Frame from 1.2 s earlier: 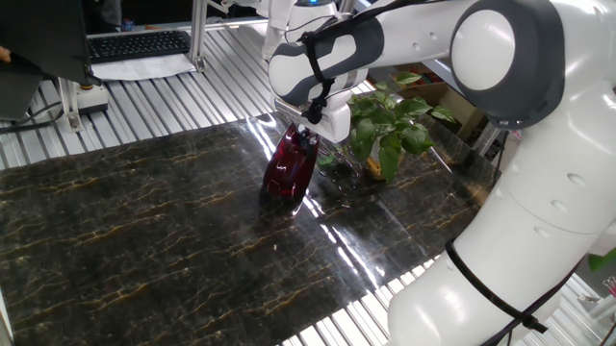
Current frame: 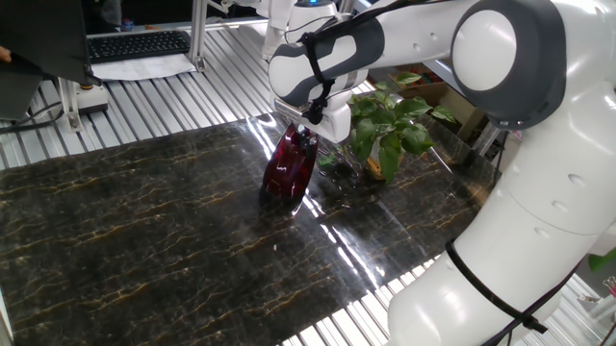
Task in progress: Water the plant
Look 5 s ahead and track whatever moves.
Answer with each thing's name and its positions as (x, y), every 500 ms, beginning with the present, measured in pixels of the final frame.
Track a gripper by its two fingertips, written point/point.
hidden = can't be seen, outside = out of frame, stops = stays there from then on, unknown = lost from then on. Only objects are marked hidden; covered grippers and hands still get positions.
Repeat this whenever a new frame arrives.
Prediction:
gripper: (308, 156)/(304, 154) (307, 157)/(304, 155) (308, 156)/(304, 154) (308, 156)/(304, 154) (308, 156)/(304, 154) (312, 158)/(299, 151) (321, 153)/(292, 140) (324, 144)/(290, 135) (325, 143)/(290, 135) (325, 143)/(290, 135) (319, 140)/(298, 135)

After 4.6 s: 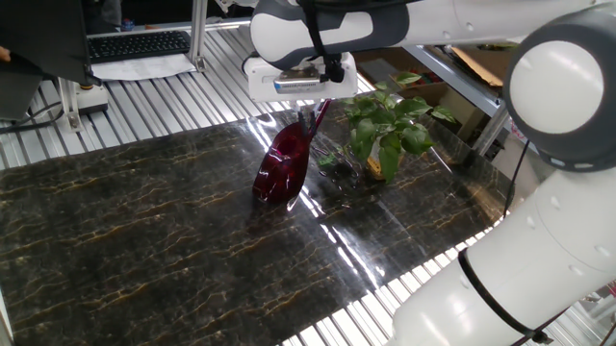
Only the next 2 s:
gripper: (325, 143)/(290, 135) (314, 136)/(305, 134) (312, 130)/(312, 130) (314, 124)/(314, 124) (314, 118)/(314, 118)

